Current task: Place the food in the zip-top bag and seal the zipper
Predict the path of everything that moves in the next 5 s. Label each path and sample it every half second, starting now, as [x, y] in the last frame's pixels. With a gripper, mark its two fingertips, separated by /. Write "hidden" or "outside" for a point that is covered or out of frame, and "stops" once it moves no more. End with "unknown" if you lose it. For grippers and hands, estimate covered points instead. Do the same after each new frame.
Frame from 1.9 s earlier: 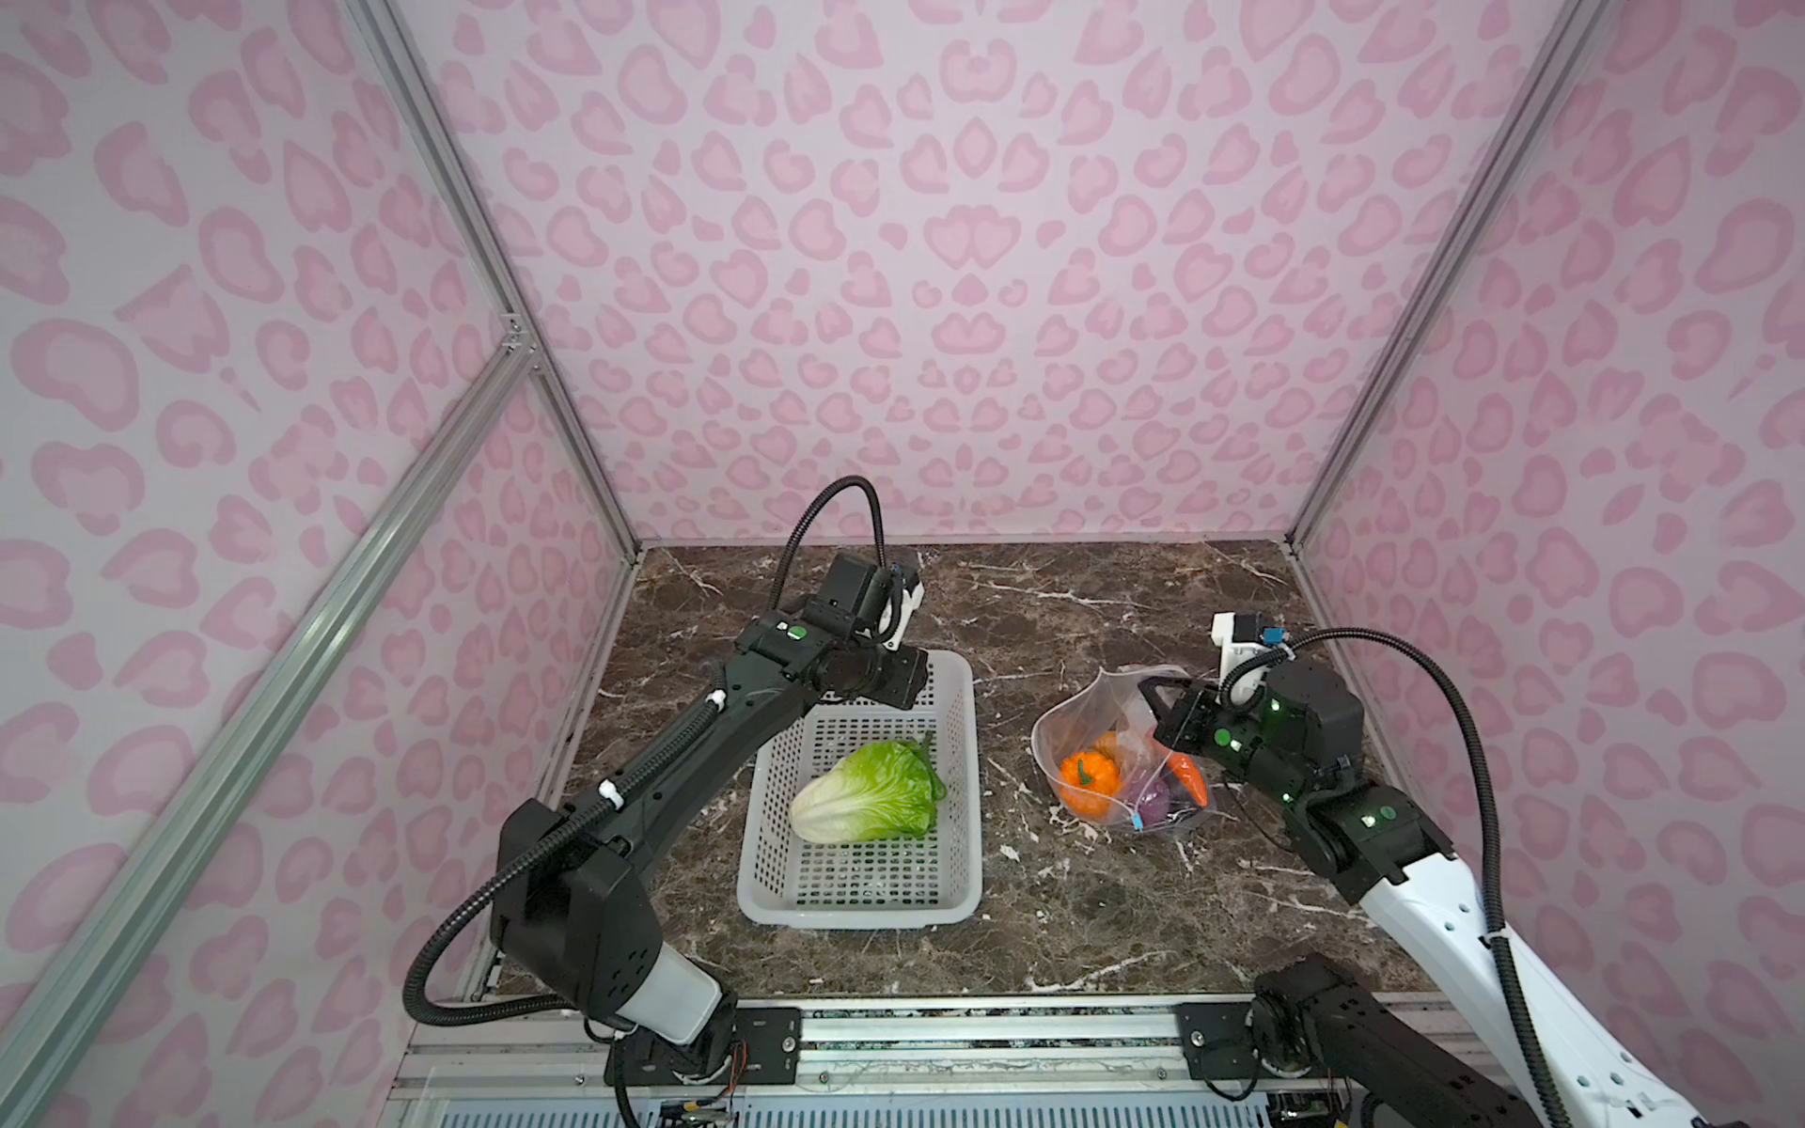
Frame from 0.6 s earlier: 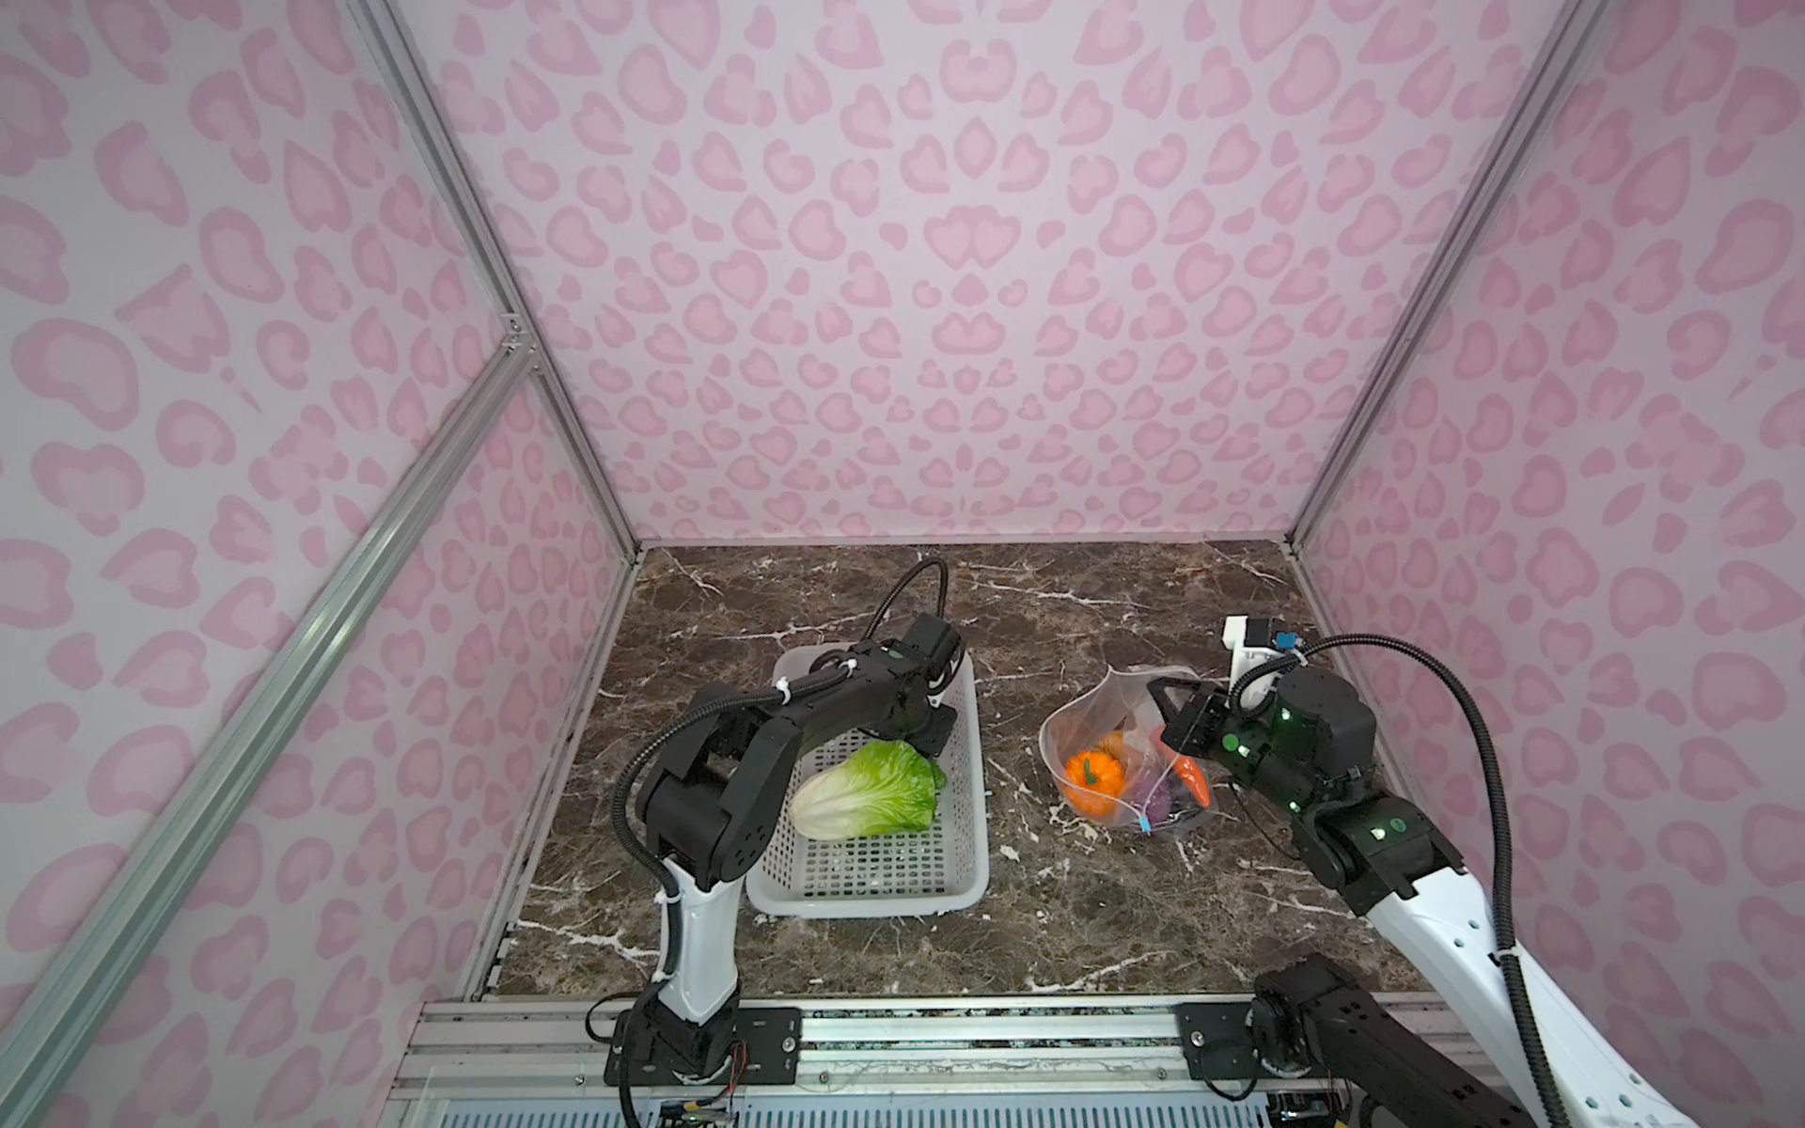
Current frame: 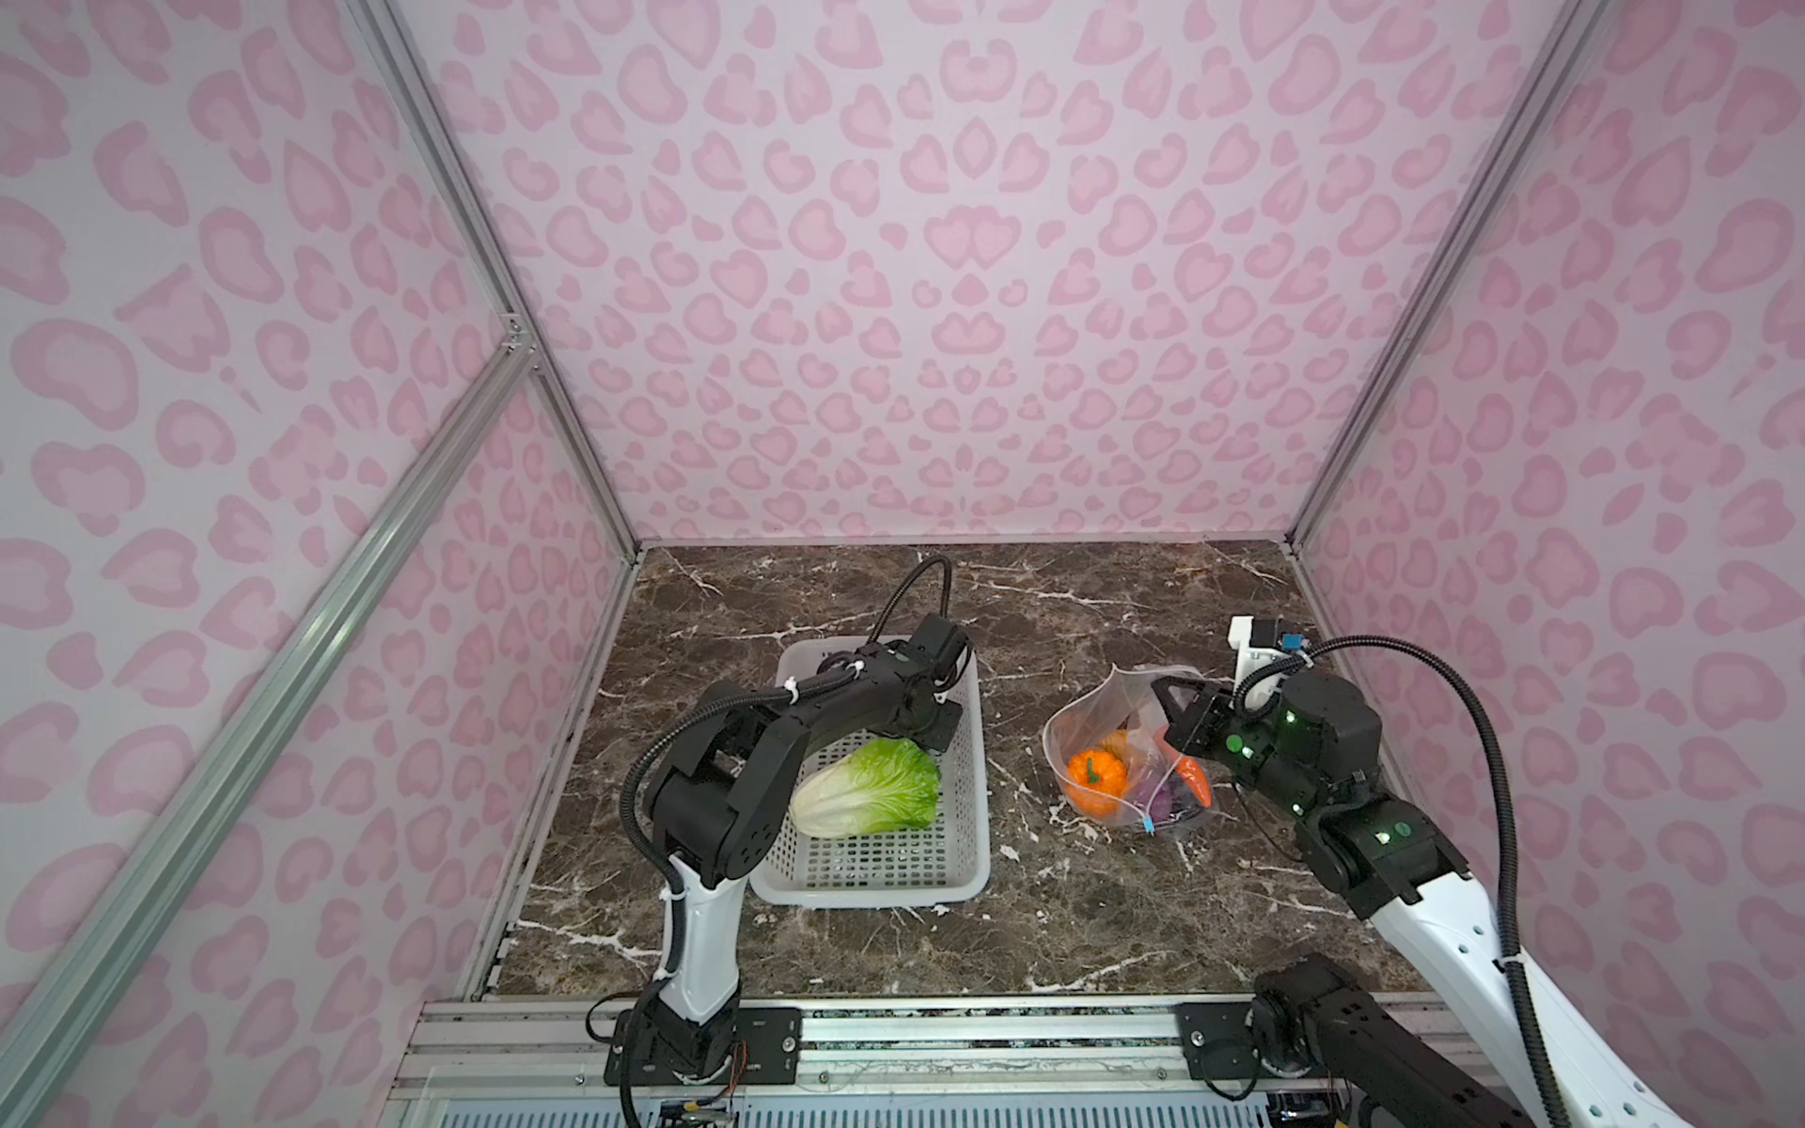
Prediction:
slim green pepper: hidden hidden [922, 726] [936, 701] [1020, 717] [1104, 740] [1123, 756] hidden [1107, 791] stops
robot's left gripper: [928, 732]/[931, 733] [921, 714]/[925, 715] [920, 686]/[924, 687] [924, 659]/[928, 660] [1031, 670]/[1034, 671] [1113, 695]/[1117, 697] [1123, 700]/[1127, 702] [1117, 732]/[1123, 735] [1078, 687]/[1138, 718] [1028, 697]/[1085, 720] [1053, 729]/[1062, 732]

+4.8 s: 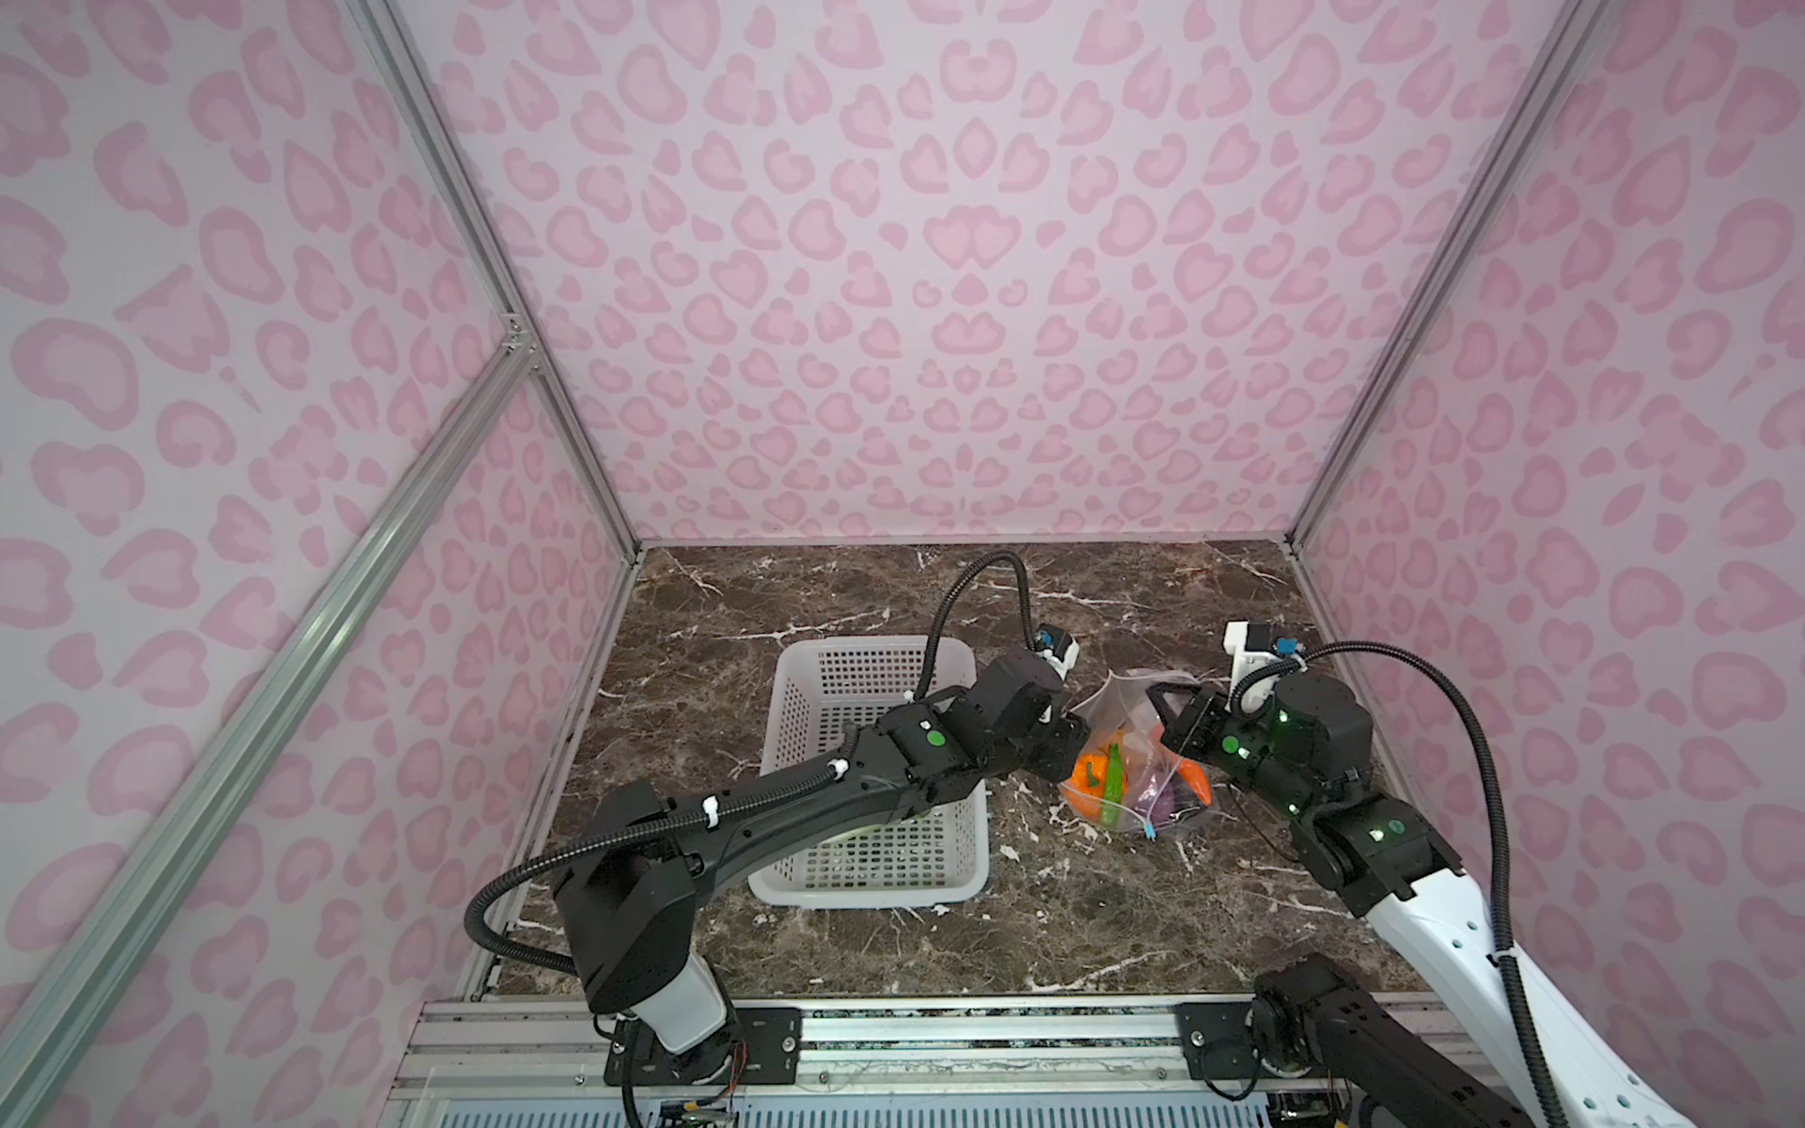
clear zip-top bag: [1134, 756] [1132, 747] [1135, 740] [1133, 720] [1124, 727] [1111, 746] [1100, 743] stops
orange bell pepper: [1100, 778] [1100, 775] [1100, 765] [1105, 744] [1097, 751] [1076, 764] stops
robot's left gripper: [1051, 717]/[1088, 732] [1067, 736]/[1067, 736] [1086, 721]/[1086, 721] [1072, 667]/[1072, 667] [1046, 689]/[1046, 689] [1031, 701]/[1031, 701] [973, 678]/[1036, 688] [804, 753]/[874, 742] [804, 760]/[869, 742] [827, 786]/[888, 765] [842, 786]/[908, 770]
robot's right gripper: [1150, 687]/[1151, 687] [1142, 696]/[1149, 698] [1140, 722]/[1151, 724] [1206, 651]/[1208, 652] [1167, 662]/[1169, 662] [1165, 693]/[1167, 692] [1138, 685]/[1140, 685] stops

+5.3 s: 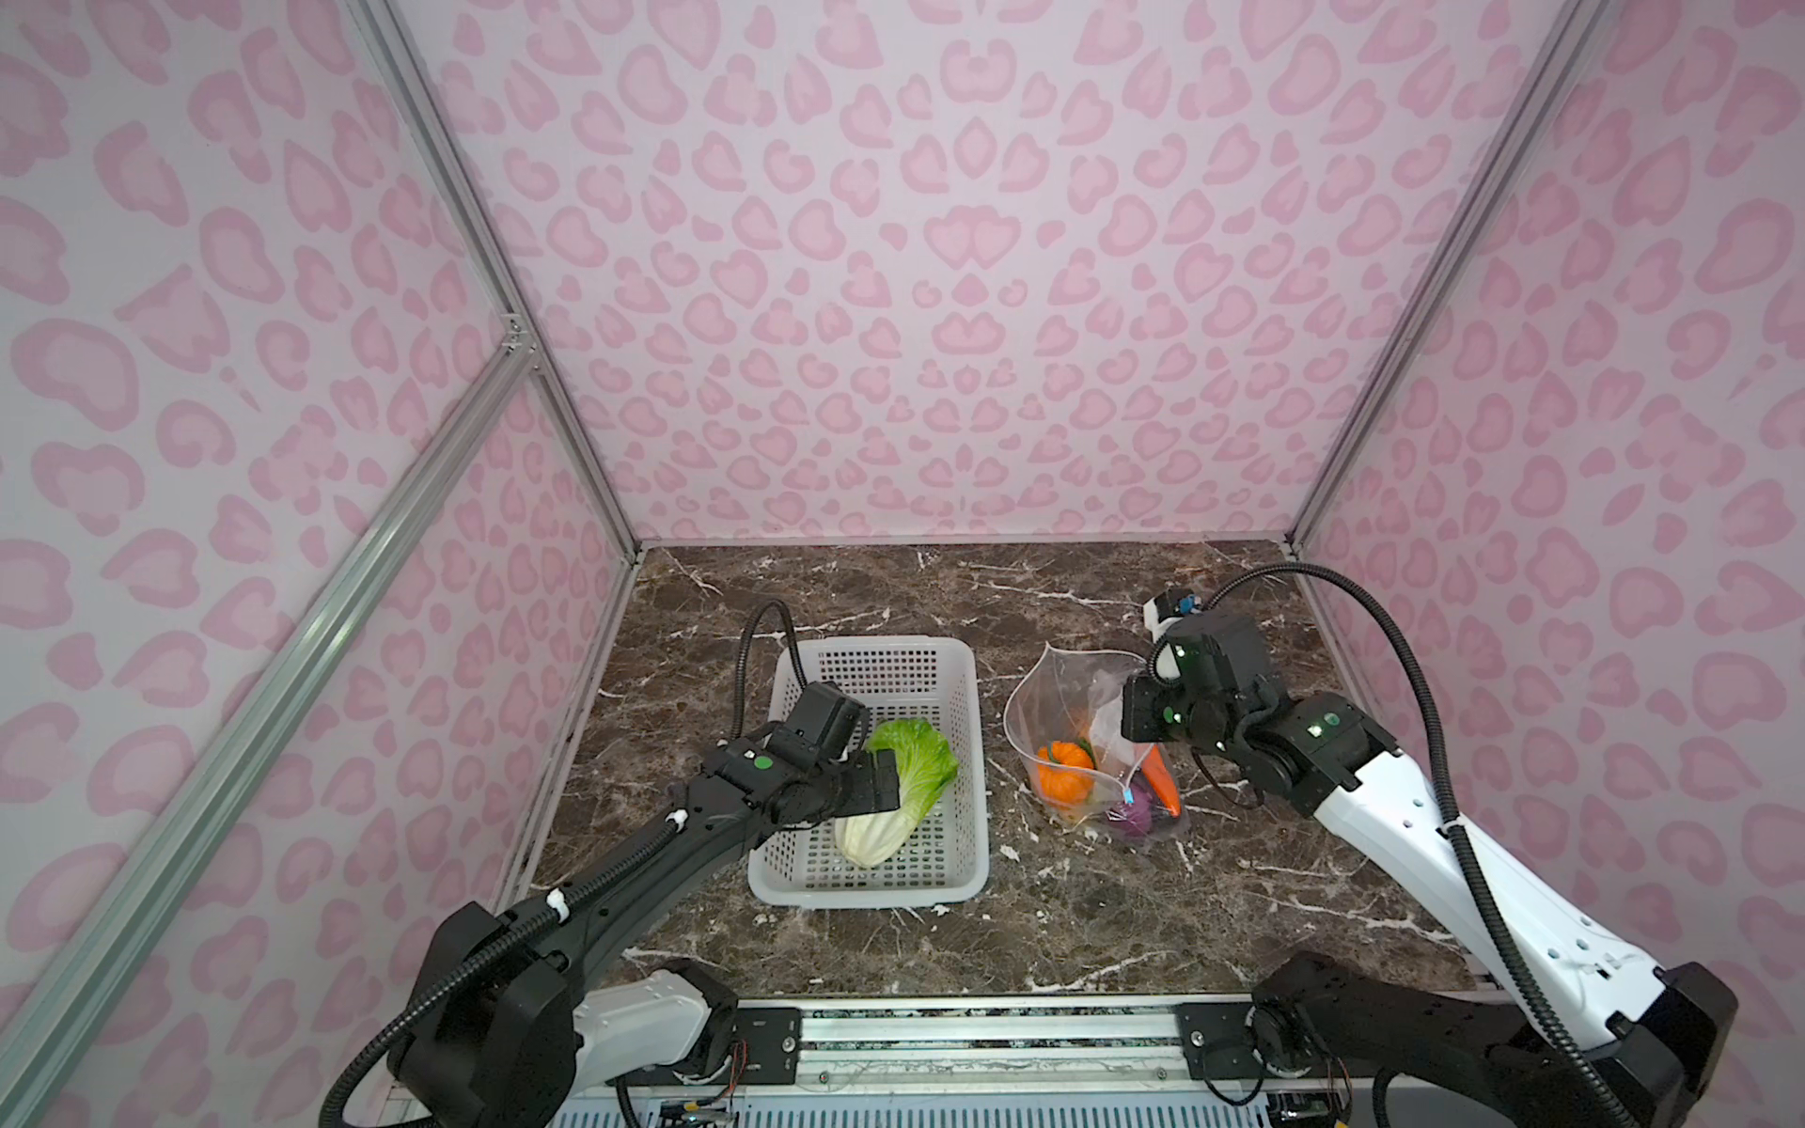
green and white napa cabbage: [897, 790] [903, 794] [905, 794] [905, 793] [900, 773] [912, 701] [963, 620] [1043, 621] [1059, 649] [1071, 675] [1083, 688]
robot's left gripper: [827, 793]/[896, 783] [855, 798]/[921, 795] [870, 806]/[935, 806] [882, 798]/[929, 800] [884, 772]/[915, 772] [877, 704]/[911, 703] [954, 615]/[987, 617] [1030, 623]/[1066, 628] [1041, 653]/[1081, 658] [1051, 676]/[1098, 685] [1052, 684]/[1112, 700]

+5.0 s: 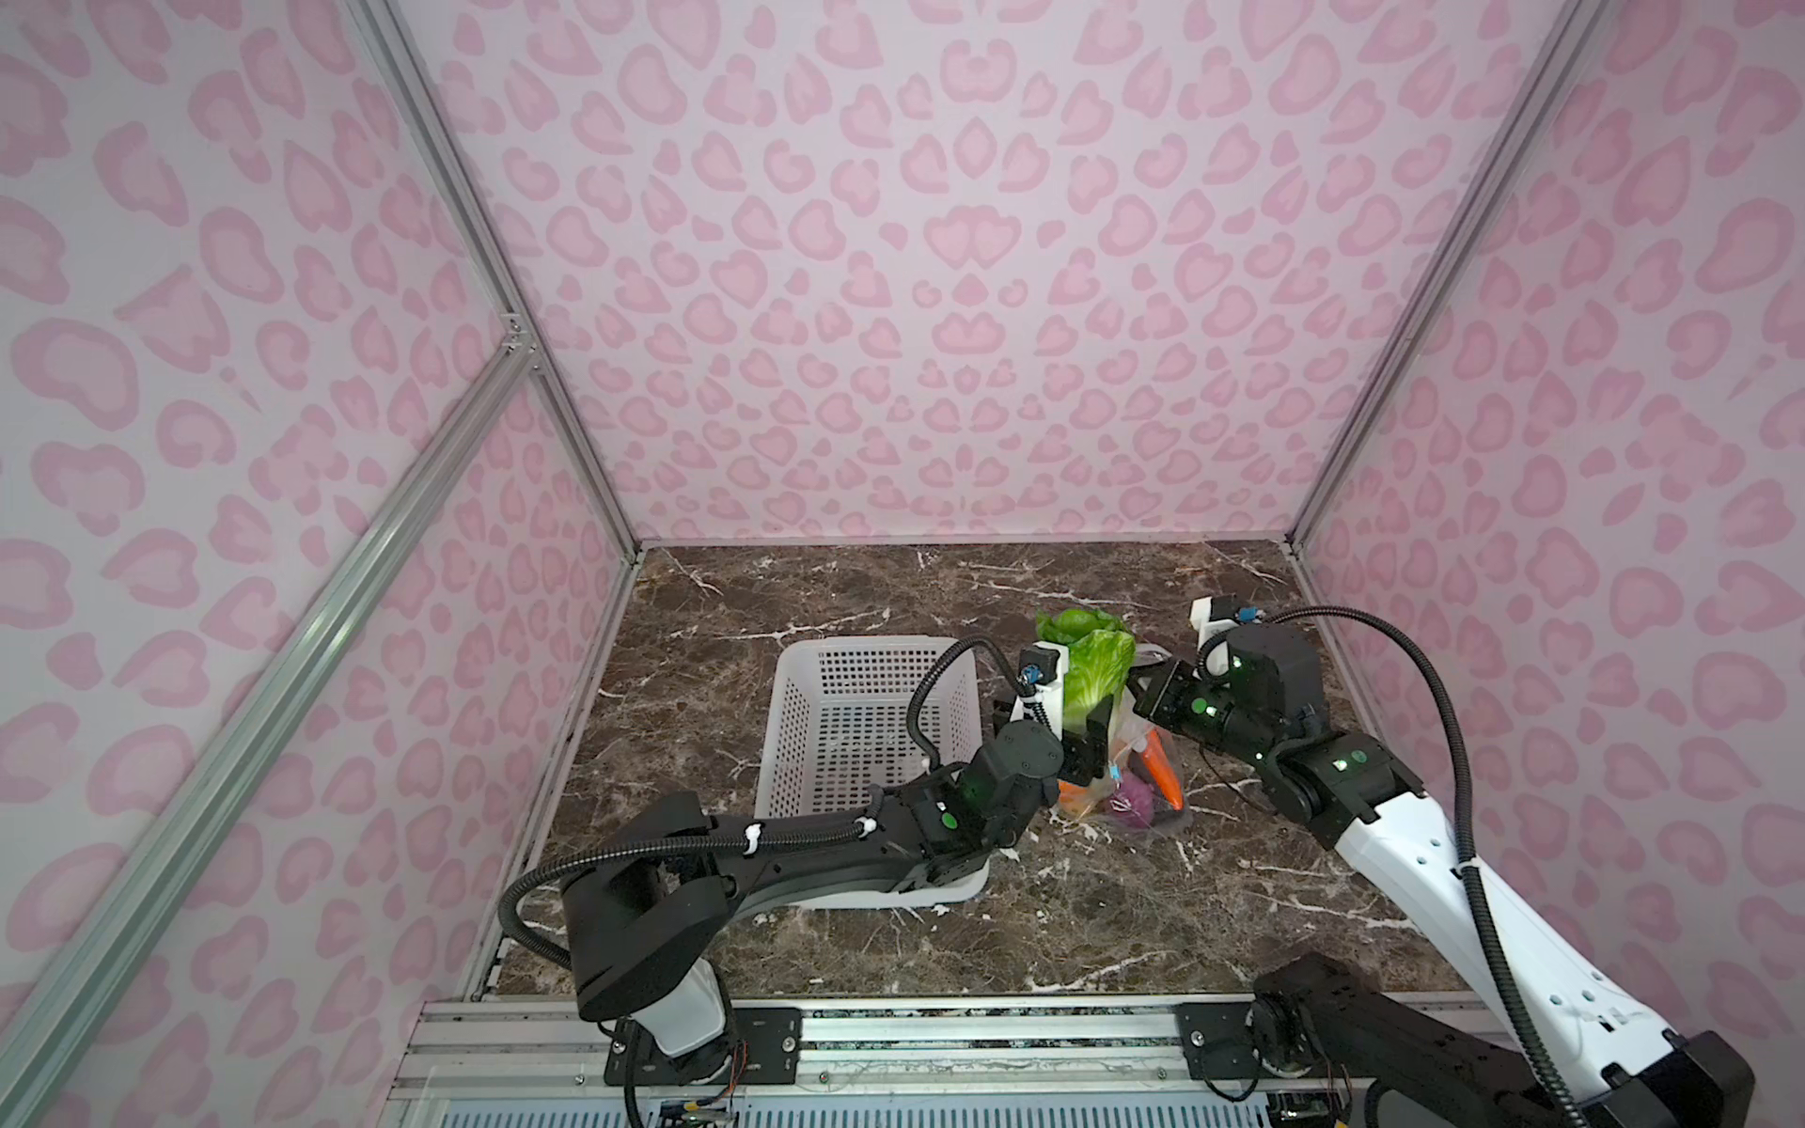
green and white napa cabbage: [1083, 688] [1095, 695] [1100, 697] [1102, 700] [1093, 699] [1073, 690] [1027, 665] [1043, 663] [1074, 677] [1079, 697] [1074, 710]
clear zip-top bag: [1117, 736] [1126, 736] [1129, 736] [1131, 736] [1129, 735] [1117, 732] [1079, 721] [1059, 719] [1072, 725] [1071, 730] [1066, 739]
orange bell pepper: [1075, 775] [1084, 780] [1082, 779] [1082, 780] [1078, 775] [1068, 765] [1040, 751] [1020, 754] [1024, 759] hidden hidden
orange carrot: [1162, 767] [1169, 769] [1172, 765] [1170, 764] [1173, 761] [1172, 757] [1137, 759] [1093, 749] [1091, 753] hidden hidden
purple onion: [1134, 801] [1143, 799] [1148, 795] [1150, 794] [1152, 791] [1148, 790] [1108, 793] [1074, 784] [1073, 783] [1077, 781] hidden
robot's left gripper: [1052, 684]/[1112, 700] [1066, 692]/[1117, 711] [1063, 692]/[1118, 713] [1064, 699]/[1118, 721] [1072, 699]/[1127, 727] [1030, 679]/[1082, 694] [983, 653]/[1037, 667] [1005, 673]/[1058, 690] [1043, 679]/[1097, 696] [1050, 692]/[1107, 722] [1041, 696]/[1112, 731]
robot's right gripper: [1126, 673]/[1127, 674] [1134, 673]/[1134, 674] [1148, 667]/[1152, 669] [1165, 663]/[1166, 664] [1164, 652]/[1166, 653] [1147, 670]/[1149, 671] [1076, 631]/[1077, 631] [1115, 662]/[1116, 662] [1123, 663]/[1123, 664] [1122, 678]/[1122, 679] [1123, 692]/[1124, 692]

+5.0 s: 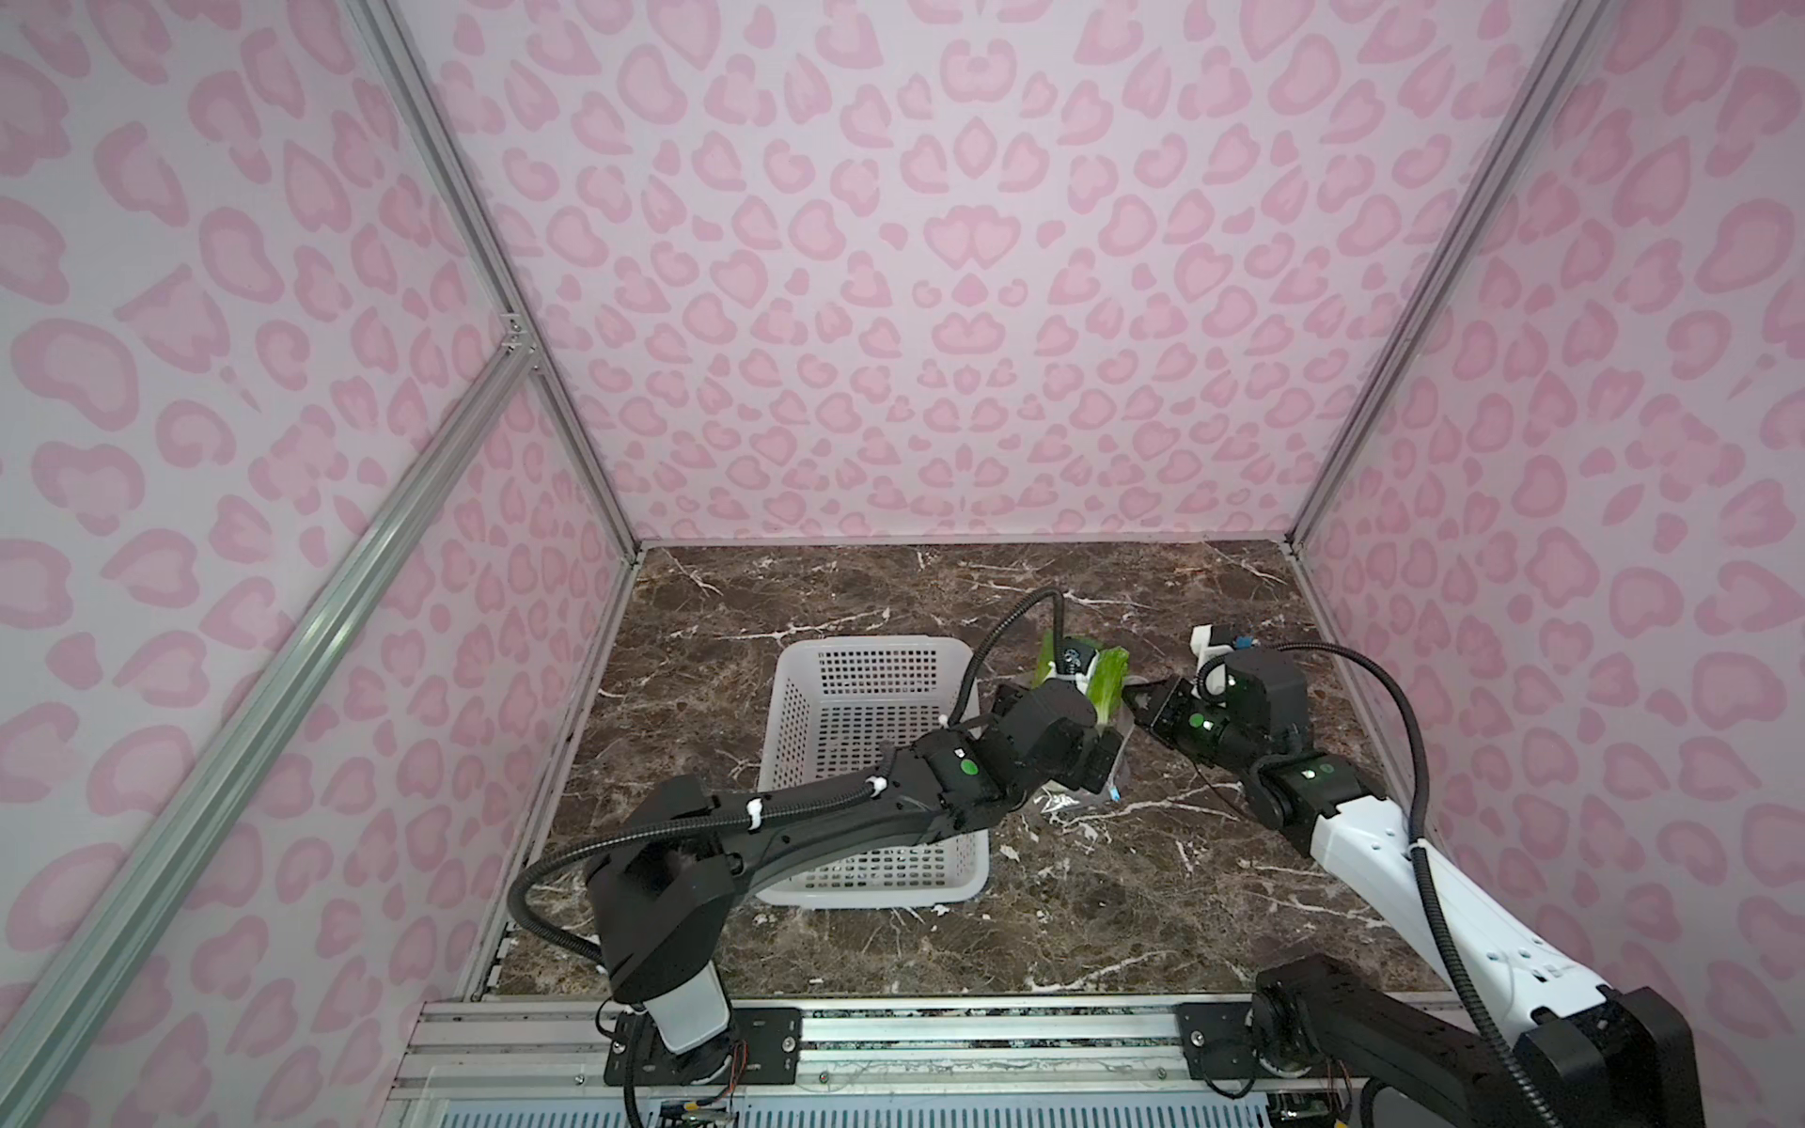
robot's left gripper: [1041, 698]/[1112, 733] [1005, 675]/[1080, 700] [979, 691]/[1014, 696] [1011, 724]/[1037, 722] [1027, 730]/[1044, 729] [1039, 731]/[1040, 731] [1026, 703]/[1026, 703] [1035, 751]/[1046, 753] [996, 731]/[1029, 733] [1024, 760]/[1052, 760] [1032, 746]/[1032, 746]

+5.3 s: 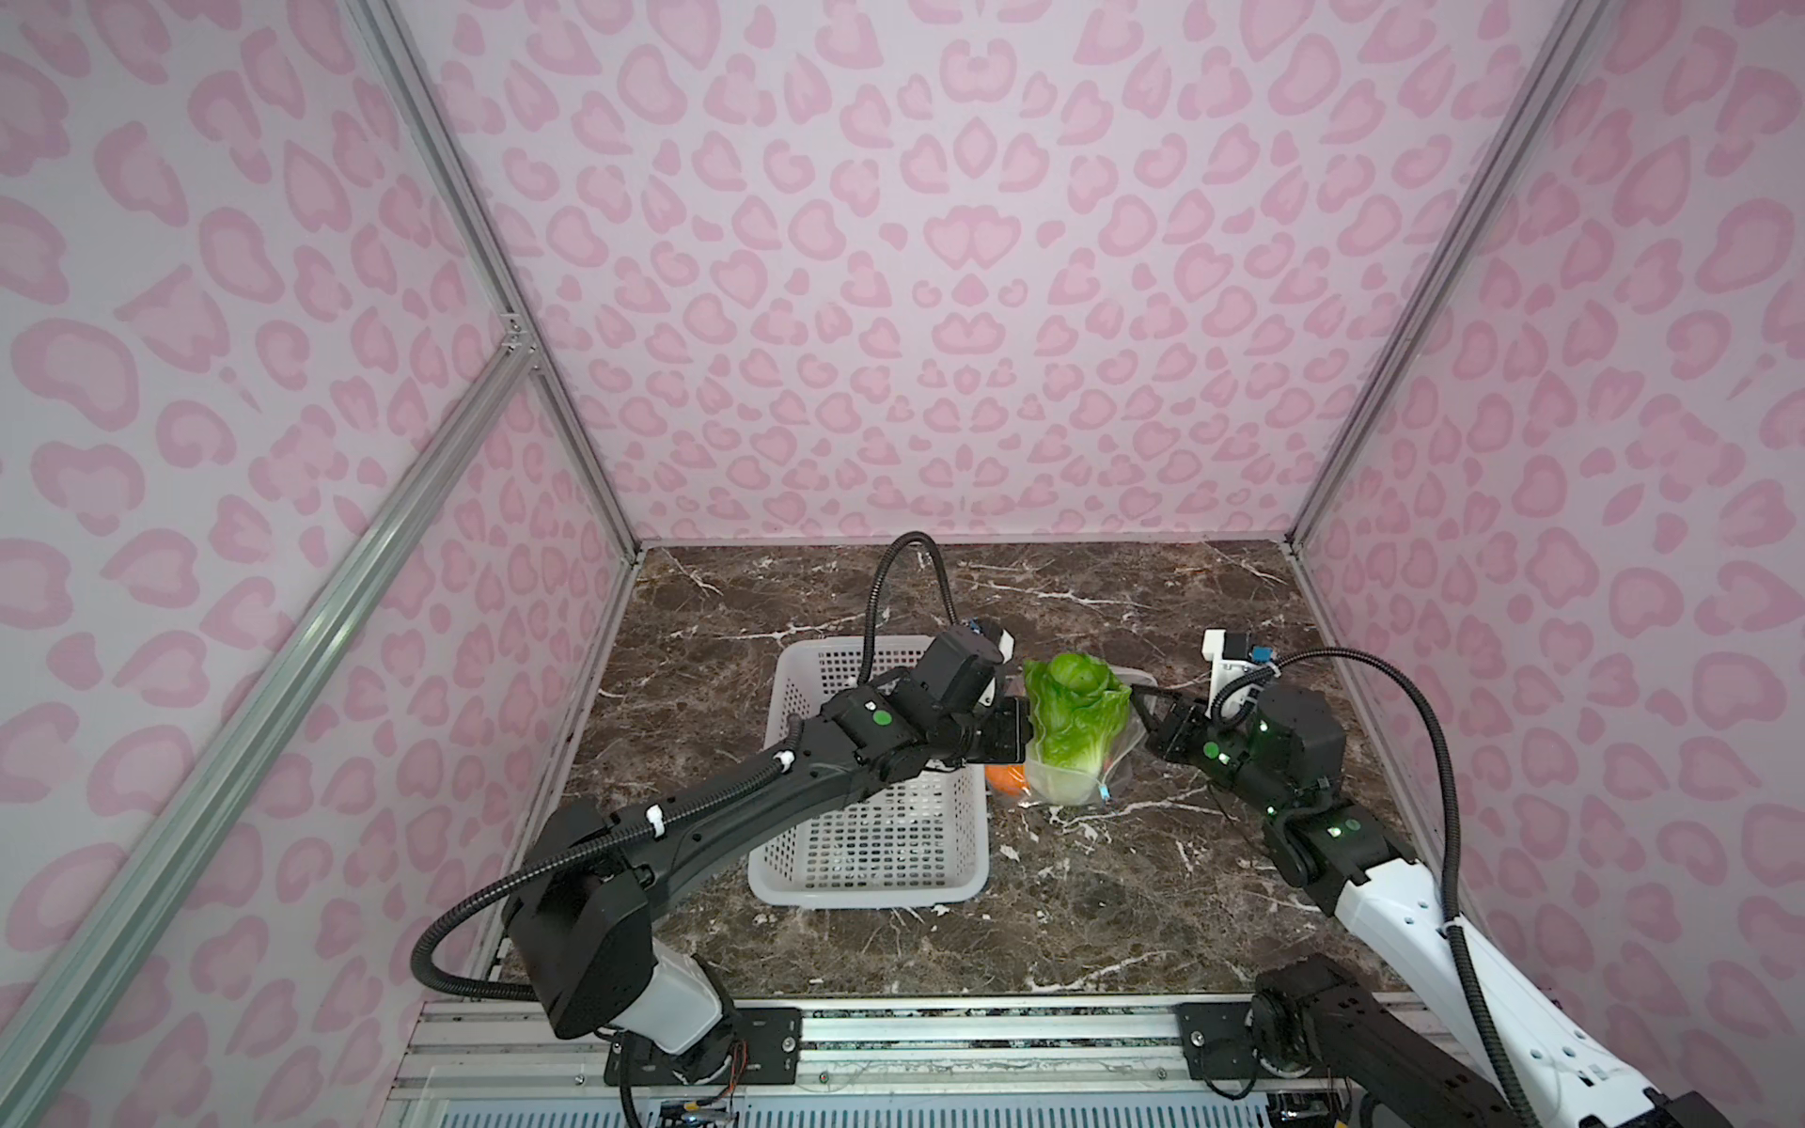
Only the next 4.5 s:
clear zip-top bag: [1075, 739] [1083, 713] [1082, 695] [1082, 695] [1079, 715] [1077, 721] [1069, 719] stops
orange bell pepper: [1012, 767] [1031, 751] [1040, 738] [1036, 725] [1035, 720] [1035, 719] [1027, 705] [1027, 677] hidden hidden
purple onion: hidden [1094, 784] [1076, 782] [1055, 779] [1041, 772] [1036, 768] [1018, 753] hidden hidden hidden
robot's left gripper: [1032, 732]/[1032, 732] [1026, 679]/[1029, 679] [1027, 597]/[1027, 597] [1064, 632]/[1064, 632] [1074, 642]/[1074, 642] [1079, 645]/[1080, 645] [975, 626]/[1030, 648] [998, 709]/[1031, 742] [1049, 690]/[1076, 729] [1073, 694]/[1073, 694]
robot's right gripper: [1131, 689]/[1131, 689] [1144, 650]/[1144, 650] [1148, 626]/[1148, 627] [1107, 665]/[1131, 665] [1065, 705]/[1099, 680] [1062, 715]/[1075, 708] [1035, 678]/[1035, 678] [1044, 638]/[1045, 638] stops

